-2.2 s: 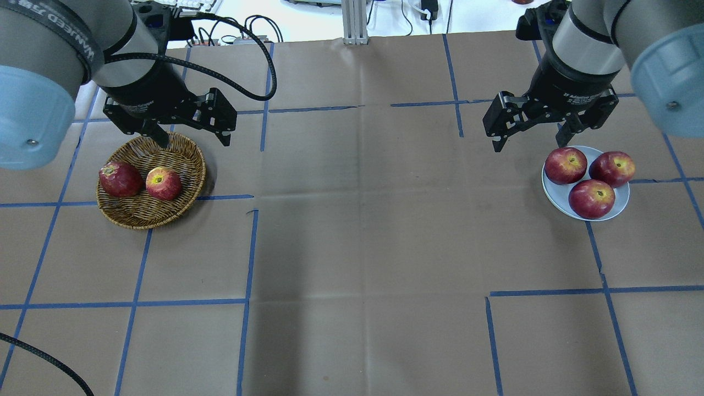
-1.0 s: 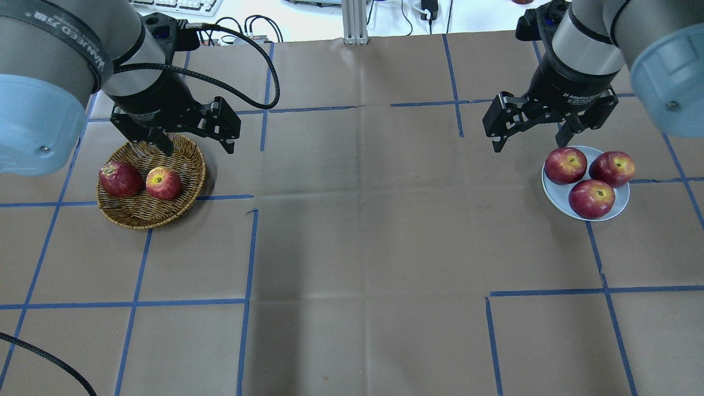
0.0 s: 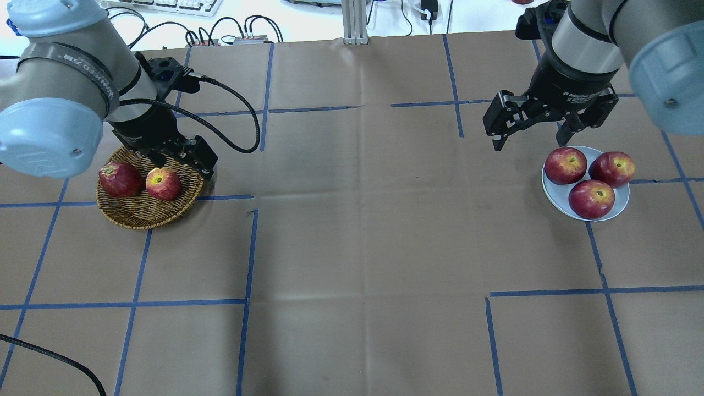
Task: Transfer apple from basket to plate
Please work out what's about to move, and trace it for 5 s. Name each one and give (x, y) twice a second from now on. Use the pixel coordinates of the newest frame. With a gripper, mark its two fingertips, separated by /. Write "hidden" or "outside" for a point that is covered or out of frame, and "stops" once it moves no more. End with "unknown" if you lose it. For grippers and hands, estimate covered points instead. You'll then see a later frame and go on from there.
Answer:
red-yellow apple: (163, 183) (163, 183) (163, 183) (163, 183) (163, 184) (162, 184) (172, 177) (221, 166) (308, 157) (345, 164) (362, 176)
robot's left gripper: (166, 165)/(209, 176) (149, 154)/(182, 171) (143, 151)/(172, 171) (153, 164)/(179, 184) (155, 173)/(180, 192) (160, 178)/(179, 192) (160, 174)/(177, 184) (212, 164)/(236, 166) (298, 158)/(322, 155) (351, 162)/(374, 161) (351, 176)/(374, 175)
robot's right gripper: (498, 145)/(556, 142) (496, 133)/(553, 130) stops

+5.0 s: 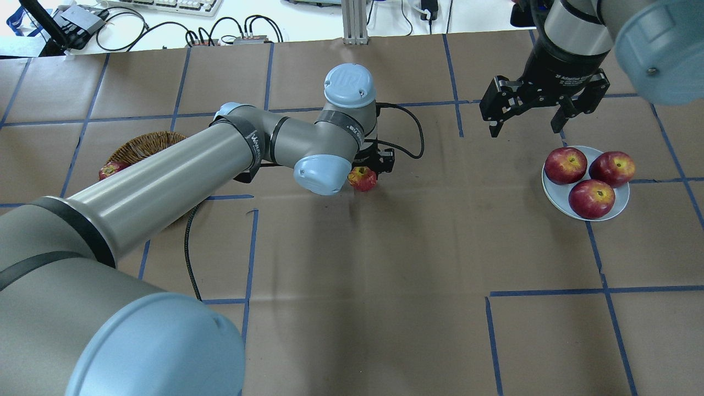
red-yellow apple: (362, 176) (362, 177) (362, 178) (362, 178) (362, 178) (362, 178) (361, 179) (360, 179) (363, 172) (379, 158) (458, 122)
robot's left gripper: (351, 176)/(374, 175) (349, 179)/(374, 178) (336, 170)/(374, 168) (258, 137)/(305, 136) (178, 139)/(231, 138) (159, 141)/(213, 139) (154, 142)/(210, 141) (154, 147)/(210, 145) (155, 148)/(210, 146) (157, 149)/(212, 148) (158, 153)/(213, 151)
robot's right gripper: (495, 132)/(552, 128) (495, 132)/(552, 128) (495, 132)/(552, 128) (492, 129)/(548, 126) (433, 128)/(484, 125) (368, 142)/(413, 143) (346, 162)/(385, 162) (345, 174)/(381, 174) (350, 177)/(379, 177) (362, 158)/(385, 158) (444, 123)/(470, 121)

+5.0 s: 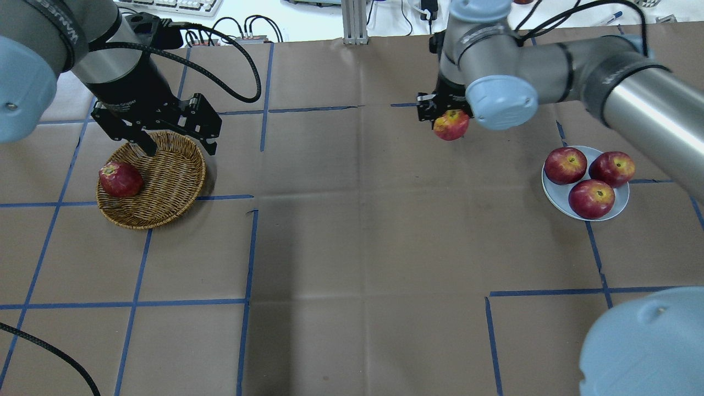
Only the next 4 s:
red-yellow apple: (451, 123) (553, 112) (608, 145) (610, 164) stops
robot's left gripper: (157, 152)/(212, 151) (158, 166)/(212, 166) stops
robot's right gripper: (437, 125)/(463, 123) (535, 116)/(561, 111) (585, 152)/(609, 147) (587, 168)/(610, 164) (586, 164)/(621, 158) (590, 129)/(631, 119) (555, 93)/(603, 84) (499, 114)/(553, 107) (495, 125)/(551, 121)

